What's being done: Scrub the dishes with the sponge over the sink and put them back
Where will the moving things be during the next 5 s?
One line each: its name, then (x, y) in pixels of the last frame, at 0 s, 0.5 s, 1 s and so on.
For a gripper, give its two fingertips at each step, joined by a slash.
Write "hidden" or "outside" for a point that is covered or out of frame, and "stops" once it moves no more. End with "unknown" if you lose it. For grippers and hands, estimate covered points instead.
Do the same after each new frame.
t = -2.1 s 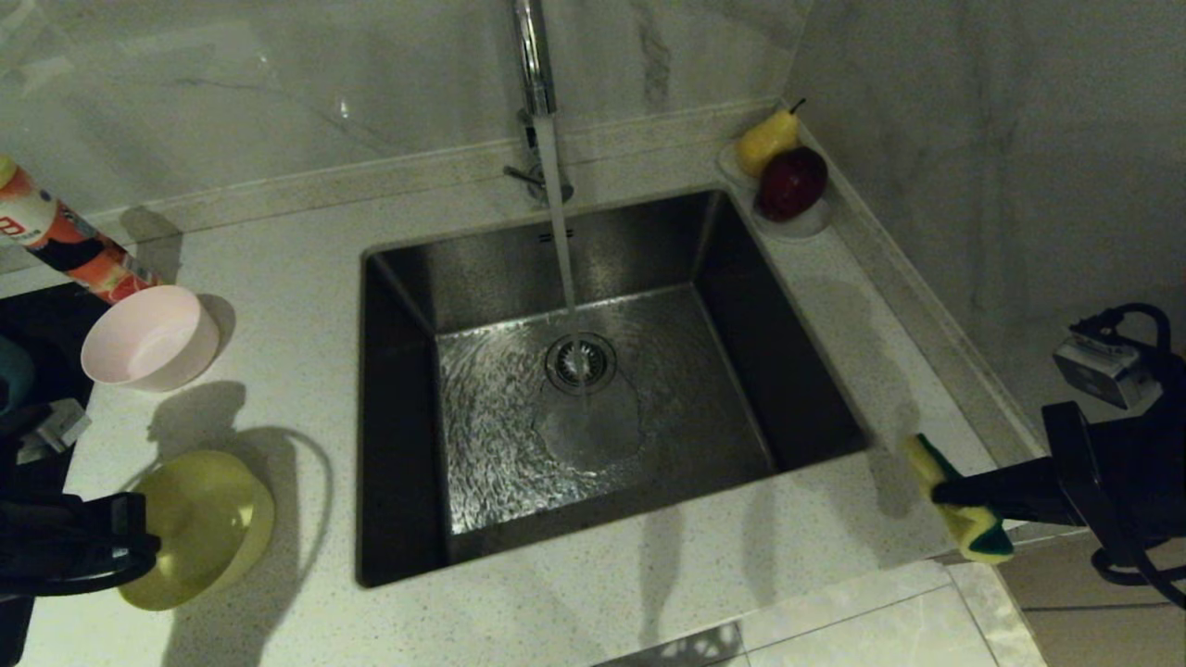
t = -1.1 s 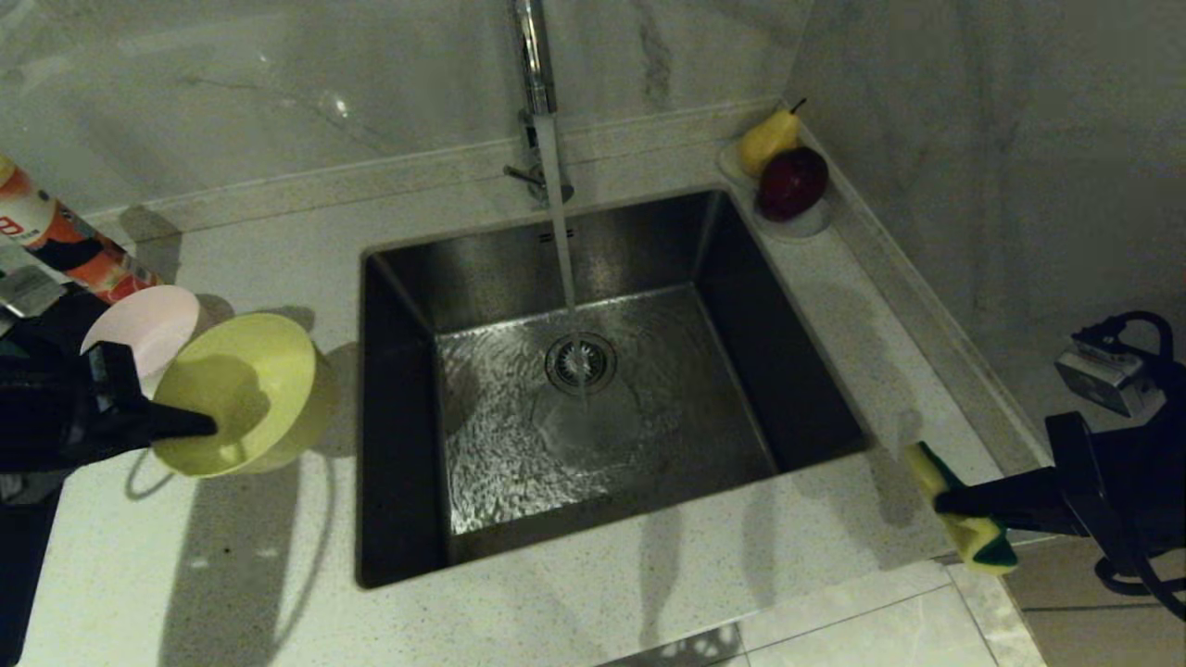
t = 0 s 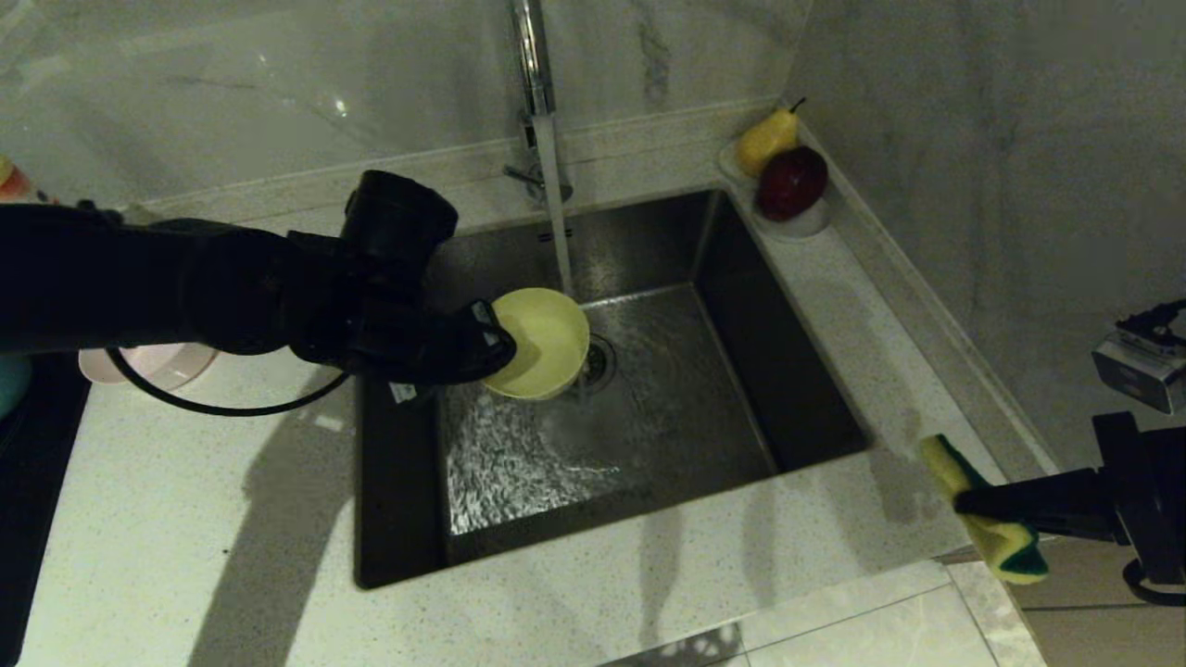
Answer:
yellow bowl: (532, 343) (558, 344) (563, 333) (561, 340) (558, 343) (533, 343) (503, 341) (464, 244) (426, 191) (444, 225) (509, 303)
yellow and green sponge: (984, 511) (995, 510) (998, 513) (1008, 518) (1014, 531) (1019, 539) (1024, 544) (1020, 539) (1011, 537) (1016, 523) (1004, 509)
robot's left gripper: (486, 368)/(487, 367) (515, 368)/(515, 368) (523, 358)/(524, 358) (520, 372)/(521, 371) (521, 369)/(522, 368) (484, 359)/(485, 358) (456, 343)/(458, 343) (411, 232)/(412, 232) (365, 179)/(366, 179) (390, 226)/(392, 226) (454, 294)/(455, 294)
robot's right gripper: (963, 510)/(964, 511) (971, 509)/(972, 510) (975, 513)/(976, 514) (984, 517)/(985, 519) (989, 528)/(989, 529) (992, 538)/(993, 539) (997, 542)/(998, 544) (994, 537)/(995, 538) (985, 537)/(986, 538) (990, 515)/(991, 516) (976, 523)/(976, 524)

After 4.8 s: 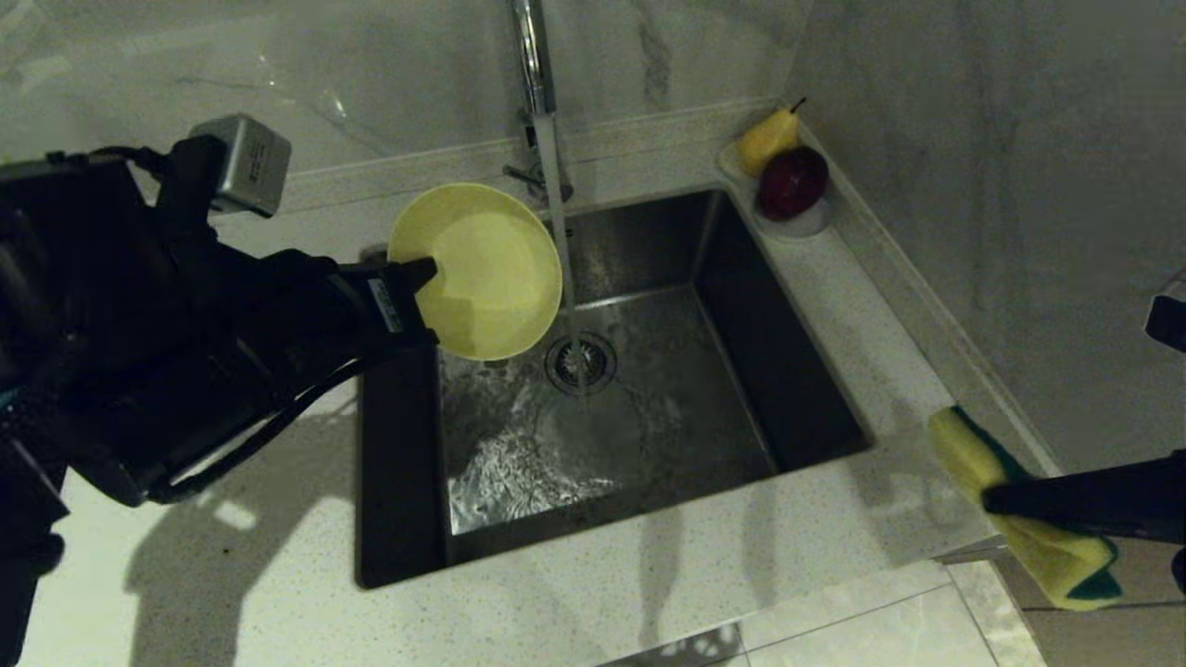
yellow bowl: (474, 271) (561, 344) (637, 302) (640, 290) (642, 278) (642, 267) (643, 267) (644, 285) (643, 298) (644, 308) (644, 314)
yellow and green sponge: (1023, 510) (972, 503) (878, 439) (812, 406) (746, 374) (698, 345) (683, 327) (670, 313) (679, 302) (688, 291) (671, 303)
robot's left gripper: (425, 265)/(426, 265) (505, 338)/(506, 338) (574, 306)/(576, 305) (593, 295)/(594, 295) (587, 281)/(588, 281) (578, 262)/(579, 262) (577, 268)/(578, 268) (579, 287)/(580, 287) (575, 283)/(577, 282) (570, 301)/(572, 301) (576, 311)/(577, 311)
robot's right gripper: (990, 506)/(990, 507) (940, 501)/(940, 501) (847, 439)/(847, 440) (735, 417)/(736, 418) (697, 389)/(698, 390) (678, 336)/(680, 337) (664, 329)/(666, 330) (659, 319)/(660, 320) (666, 305)/(668, 306) (679, 287)/(680, 288) (659, 304)/(660, 305)

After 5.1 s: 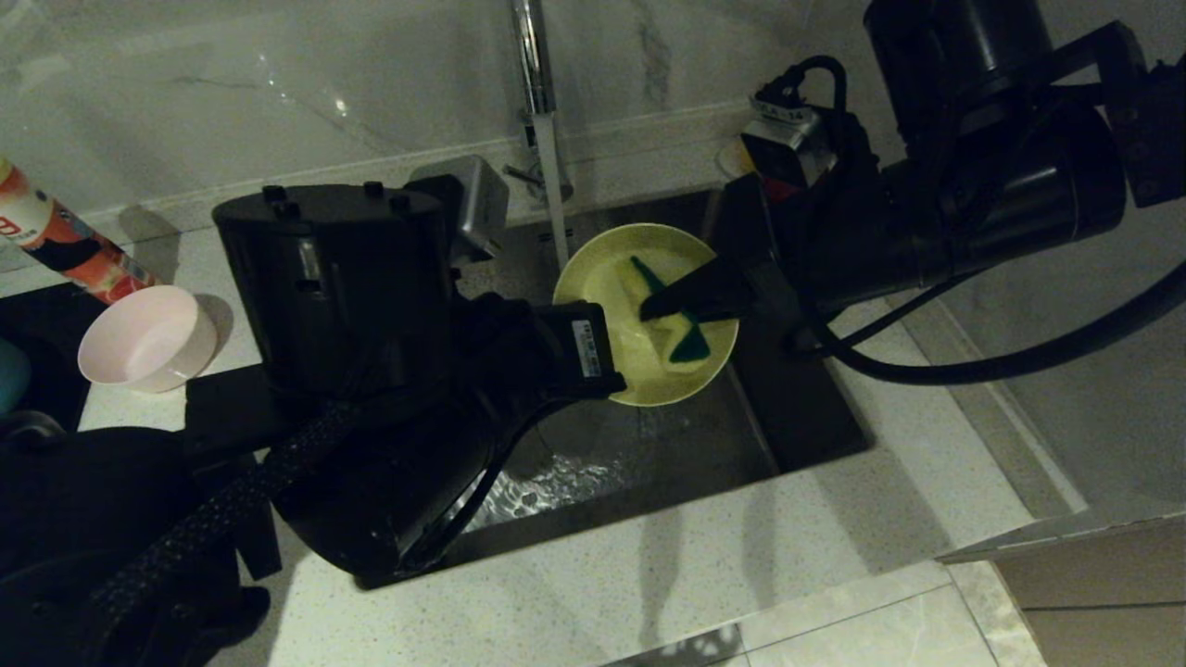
yellow bowl: (645, 315) (642, 286) (639, 291) (637, 306) (635, 318) (630, 310) (625, 302) (618, 296) (604, 291) (551, 293) (526, 330)
yellow and green sponge: (662, 311) (655, 342) (665, 331) (678, 308) (689, 291) (684, 310) (679, 328) (671, 341) (656, 333) (748, 253) (858, 244)
robot's left gripper: (575, 306)/(577, 306) (572, 275)/(574, 275) (569, 285)/(571, 284) (568, 299)/(569, 299) (568, 314)/(569, 314) (564, 313)/(566, 312) (554, 298)/(555, 298) (551, 292)/(552, 292) (541, 290)/(543, 290) (490, 295)/(491, 295) (474, 353)/(475, 352)
robot's right gripper: (648, 317)/(650, 318) (639, 361)/(641, 362) (671, 317)/(673, 318) (693, 290)/(695, 292) (665, 289)/(667, 291) (658, 309)/(660, 310) (703, 320)/(705, 321) (649, 356)/(651, 358) (630, 351)/(632, 352) (728, 257)/(729, 259) (835, 241)/(836, 243)

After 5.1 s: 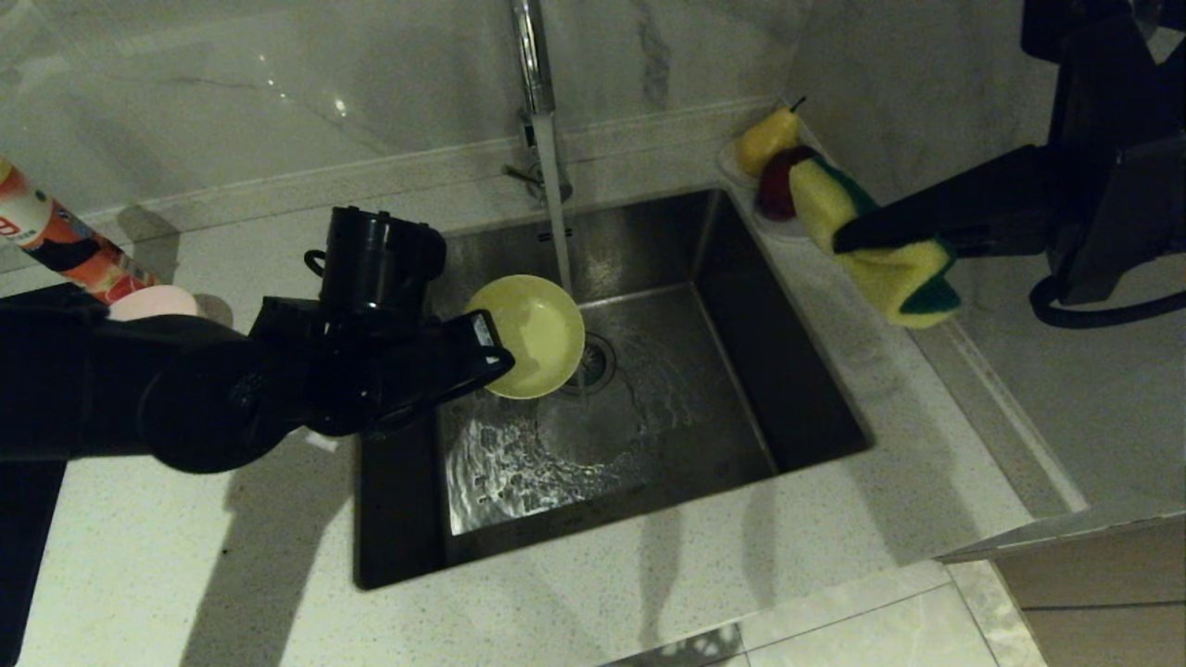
yellow bowl: (523, 335) (544, 317) (556, 322) (555, 334) (551, 338) (545, 337) (517, 307) (473, 245) (437, 189) (429, 210) (413, 212)
yellow and green sponge: (873, 243) (899, 283) (901, 291) (902, 305) (902, 309) (906, 331) (904, 352) (896, 361) (888, 368) stops
robot's left gripper: (474, 350)/(475, 349) (504, 340)/(504, 339) (517, 349)/(517, 349) (512, 362)/(513, 361) (507, 363)/(508, 363) (506, 363)/(506, 362) (461, 319)/(462, 319) (420, 247)/(422, 246) (374, 180)/(375, 180) (367, 197)/(369, 198) (347, 192)/(349, 192)
robot's right gripper: (842, 250)/(842, 252) (871, 294)/(872, 296) (874, 300)/(874, 302) (874, 309)/(875, 310) (874, 313)/(875, 314) (877, 331)/(878, 332) (875, 353)/(876, 354) (868, 367)/(869, 368) stops

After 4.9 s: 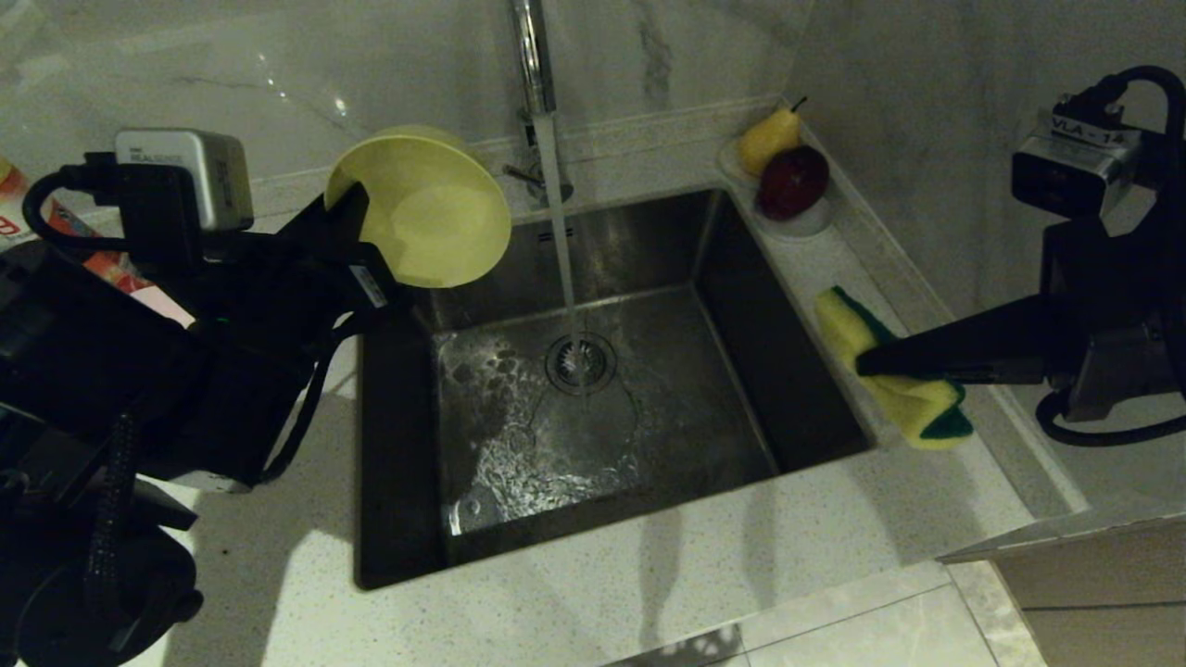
yellow bowl: (417, 206) (370, 235) (257, 219) (171, 345) (130, 425) (131, 457) (139, 472) stops
yellow and green sponge: (893, 369) (896, 392) (908, 397) (908, 402) (910, 401) (914, 398) (914, 404) (915, 409) (913, 382) (911, 362) (909, 350)
robot's left gripper: (354, 193)/(356, 193) (331, 249)/(332, 249) (188, 254)/(189, 253) (87, 421)/(88, 420) (51, 488)/(52, 486) (79, 516)/(80, 515) (51, 539)/(103, 489) outside/(87, 334) (95, 204)/(127, 195) (249, 107)/(250, 107) (176, 44)/(178, 44)
robot's right gripper: (866, 372)/(867, 374) (871, 397)/(872, 398) (883, 404)/(885, 405) (886, 408)/(887, 409) (896, 401)/(898, 402) (895, 405)/(896, 406) (894, 410)/(895, 411) (896, 415)/(897, 416) (893, 393)/(894, 394) (896, 351)/(898, 352) (892, 339)/(894, 340)

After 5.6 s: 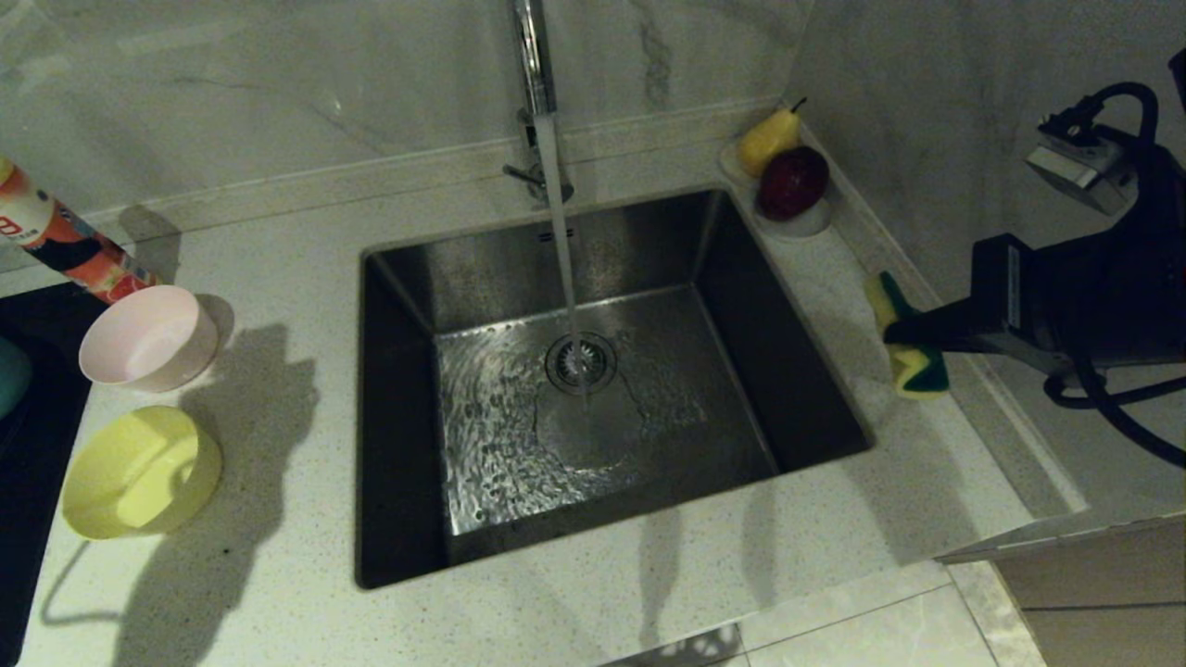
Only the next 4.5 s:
yellow and green sponge: (906, 335) (906, 337) (909, 336) (917, 355) (918, 418) (933, 475) (942, 489) (949, 499) (935, 472) (928, 450)
robot's right gripper: (894, 342)/(895, 343) (894, 344)/(896, 345) (894, 344)/(896, 345) (903, 357)/(905, 357) (915, 436)/(917, 435) (922, 474)/(924, 474) (952, 513)/(955, 513) (940, 495)/(942, 494) (925, 470)/(927, 469) (914, 455)/(916, 454)

